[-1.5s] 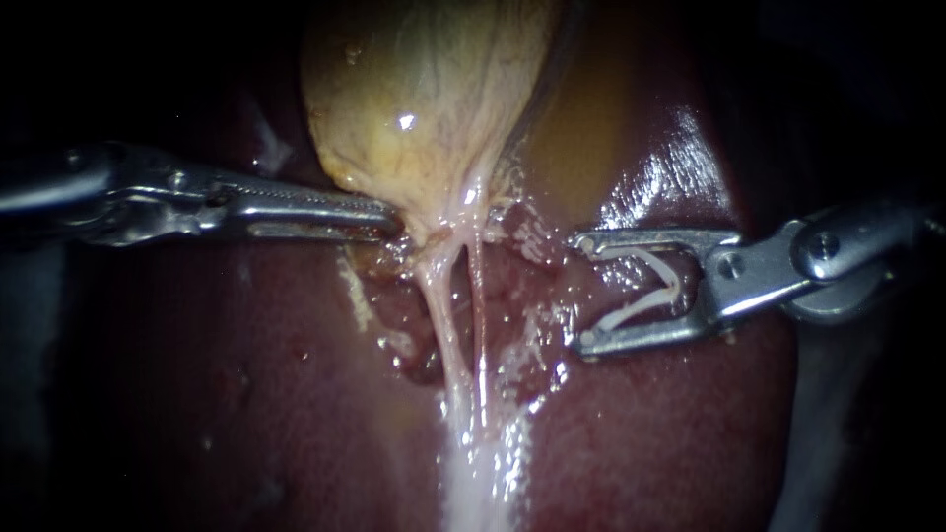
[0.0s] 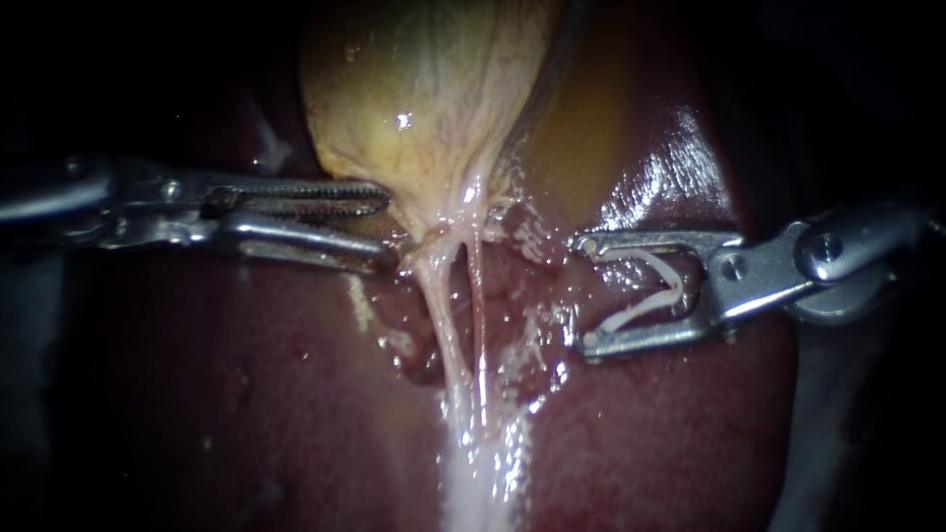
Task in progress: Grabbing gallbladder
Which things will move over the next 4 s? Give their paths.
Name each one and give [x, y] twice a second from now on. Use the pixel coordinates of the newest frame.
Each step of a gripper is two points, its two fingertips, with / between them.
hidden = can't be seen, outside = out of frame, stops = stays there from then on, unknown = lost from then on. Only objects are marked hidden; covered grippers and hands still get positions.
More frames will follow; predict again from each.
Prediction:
left gripper: [387, 194]/[395, 262] [405, 199]/[413, 273] [423, 204]/[431, 285] [438, 212]/[445, 289] [442, 231]/[448, 265] [440, 238]/[445, 256] [436, 239]/[440, 257] [404, 236]/[409, 254] [364, 211]/[368, 229]

